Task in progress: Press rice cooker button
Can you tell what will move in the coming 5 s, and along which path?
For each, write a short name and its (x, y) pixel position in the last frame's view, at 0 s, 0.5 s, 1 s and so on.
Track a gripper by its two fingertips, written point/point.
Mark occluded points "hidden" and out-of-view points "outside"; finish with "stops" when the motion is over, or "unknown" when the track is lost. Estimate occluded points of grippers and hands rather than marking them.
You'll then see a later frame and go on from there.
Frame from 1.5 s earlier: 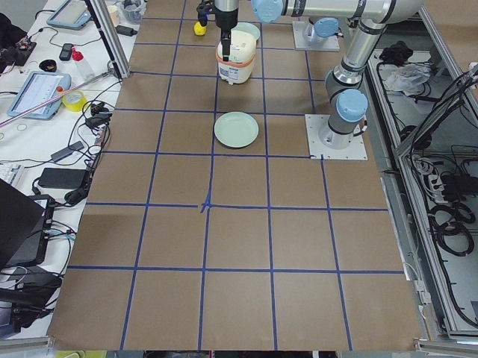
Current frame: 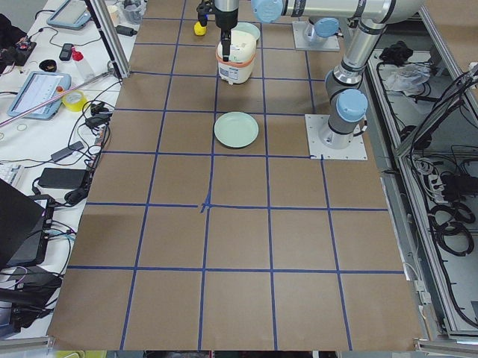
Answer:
right gripper: outside outside outside (241, 24)/(240, 23) (241, 29)/(240, 29) (241, 34)/(240, 33) (239, 32)/(238, 32) (236, 27)/(235, 26) outside outside outside

